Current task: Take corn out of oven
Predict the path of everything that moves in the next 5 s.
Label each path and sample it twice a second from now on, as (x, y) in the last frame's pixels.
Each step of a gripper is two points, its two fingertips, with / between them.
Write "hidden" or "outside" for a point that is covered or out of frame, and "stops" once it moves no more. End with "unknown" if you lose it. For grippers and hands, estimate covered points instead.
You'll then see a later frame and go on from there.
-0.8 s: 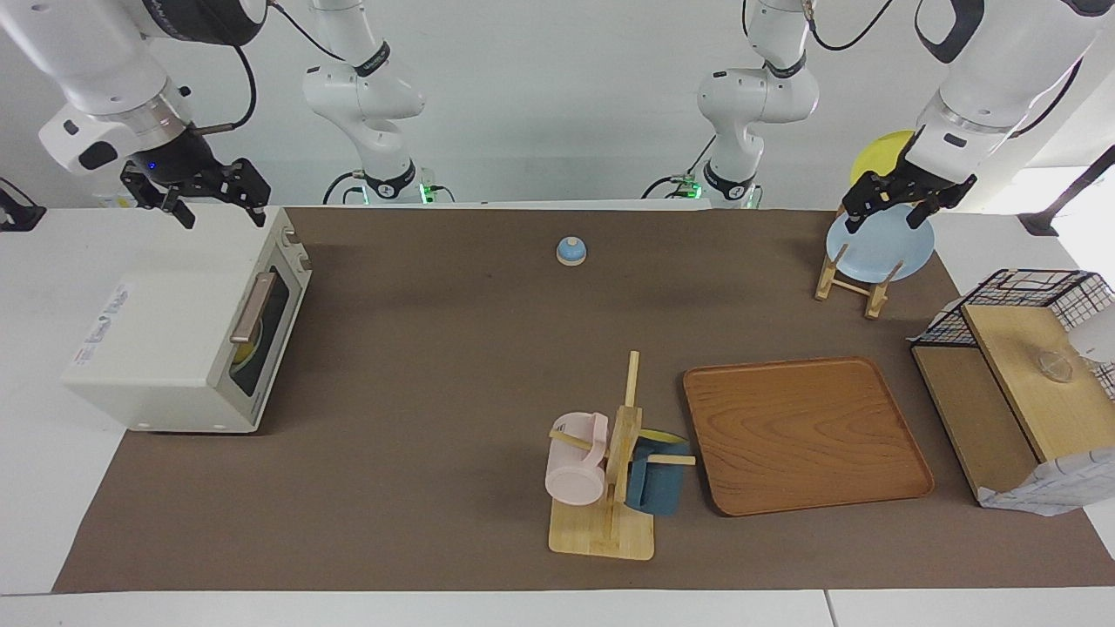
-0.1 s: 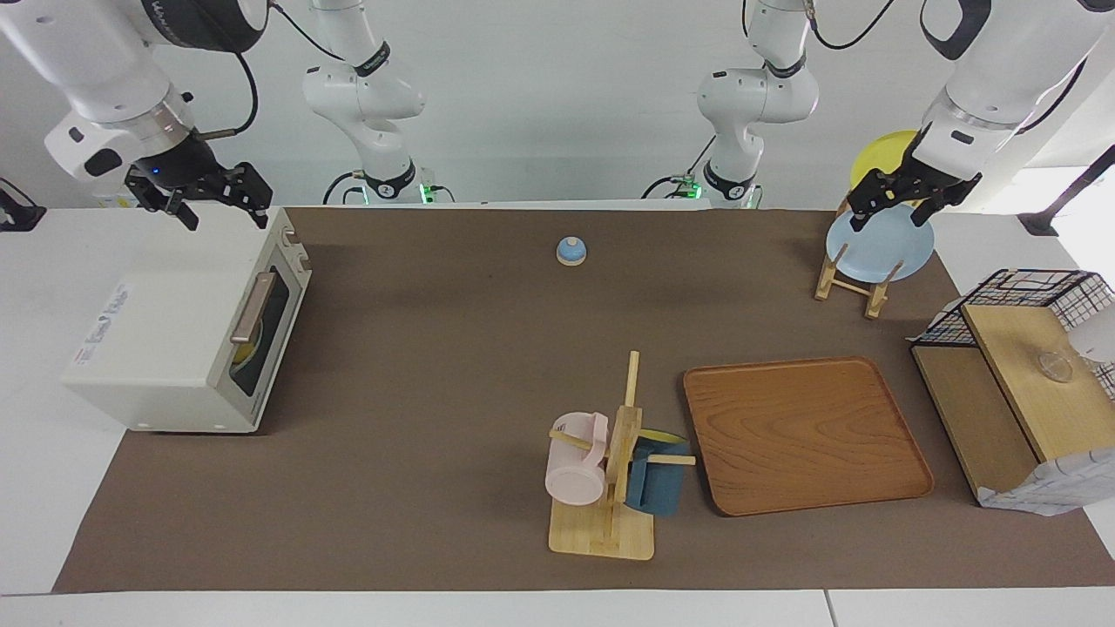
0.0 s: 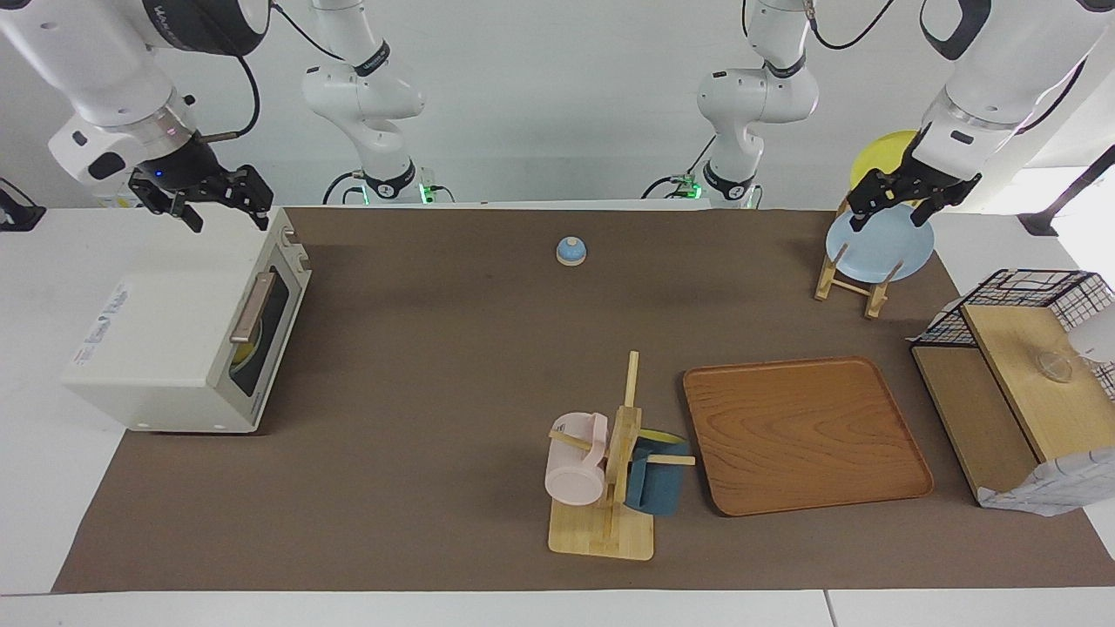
toaster oven door: (265, 329) (265, 329) (265, 329) (279, 333) (307, 346) (319, 357) stops
pale green plate: hidden hidden hidden hidden (244, 345) (252, 347) (258, 347) (264, 347) (265, 347) (272, 348) (452, 318)
yellow corn cob: hidden hidden hidden hidden (256, 331) (267, 332) (271, 335) (273, 340) (272, 343) (281, 334) (442, 318)
robot's right gripper: (200, 227)/(263, 226) (238, 279)/(251, 279) (256, 308)/(257, 308) (281, 316)/(282, 316) (355, 373)/(356, 373) (395, 396)/(397, 396) (320, 331)/(357, 334) (305, 332)/(338, 334) (302, 340)/(327, 338) (326, 330)/(327, 330) (506, 300)/(507, 300)

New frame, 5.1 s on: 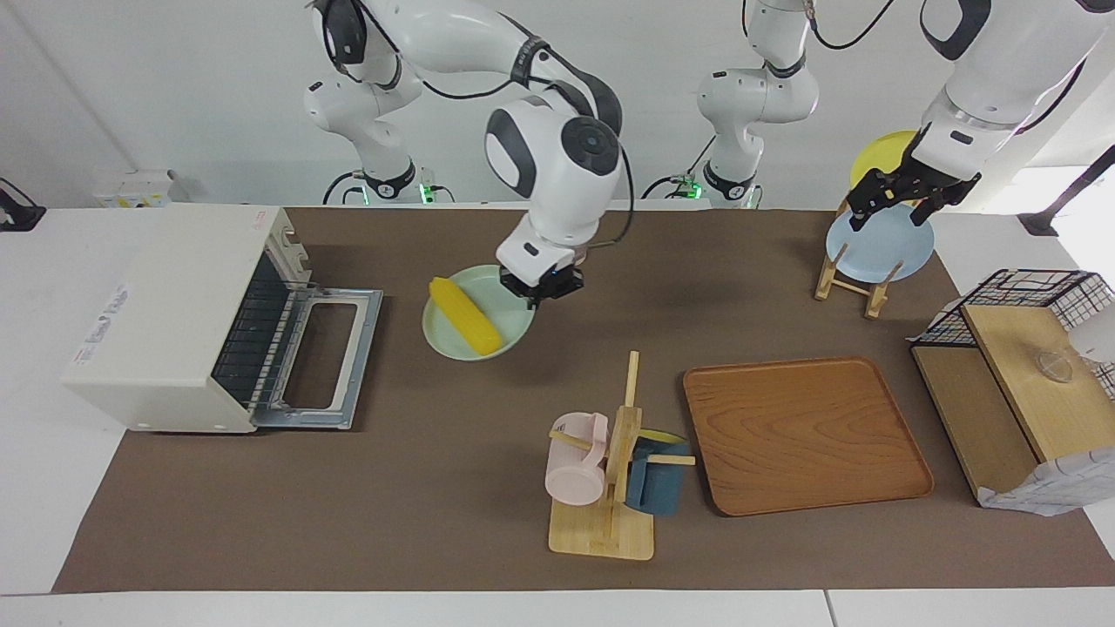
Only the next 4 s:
toaster oven door: (319, 357) (319, 357) (319, 357) (319, 357) (319, 357) (316, 355) (297, 342) (279, 332) (265, 329)
pale green plate: (477, 313) (575, 348) stops
yellow corn cob: (465, 315) (563, 350) (585, 343) (587, 341) (587, 342) (601, 352) (714, 387) (794, 420) (794, 437)
robot's left gripper: (858, 225)/(915, 219) (858, 225)/(915, 219) (855, 224)/(912, 218) (697, 290)/(742, 277) (582, 353)/(618, 332) (575, 363)/(597, 350) (678, 373)/(706, 365) (779, 436)/(813, 435) (849, 387)/(905, 381)
robot's right gripper: (530, 306)/(531, 306) (619, 347)/(620, 347) (604, 331)/(633, 334) (419, 343)/(463, 346) (398, 355)/(400, 355) (375, 362)/(378, 362) (362, 361)/(365, 361) (280, 326)/(286, 326) (242, 286)/(286, 283)

